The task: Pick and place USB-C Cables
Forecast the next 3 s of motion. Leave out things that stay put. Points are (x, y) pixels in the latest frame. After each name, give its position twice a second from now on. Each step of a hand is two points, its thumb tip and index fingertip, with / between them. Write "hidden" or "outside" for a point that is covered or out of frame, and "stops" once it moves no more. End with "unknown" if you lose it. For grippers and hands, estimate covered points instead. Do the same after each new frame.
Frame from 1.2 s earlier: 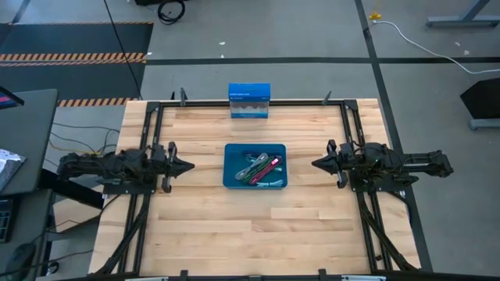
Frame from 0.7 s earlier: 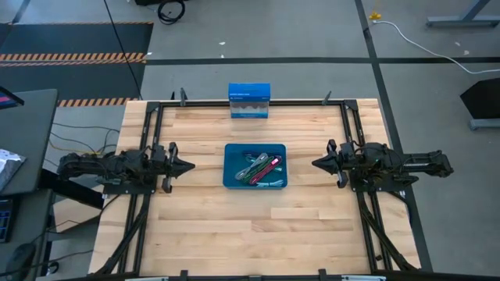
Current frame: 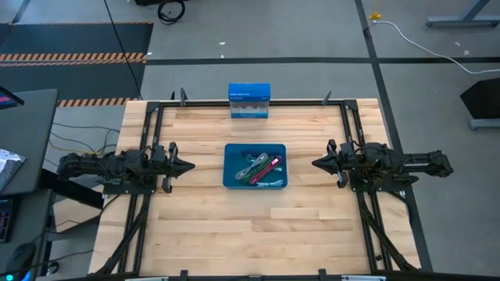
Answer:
human hand: outside outside outside outside (3, 276)/(17, 257) (0, 266)/(15, 247) (1, 266)/(19, 249)

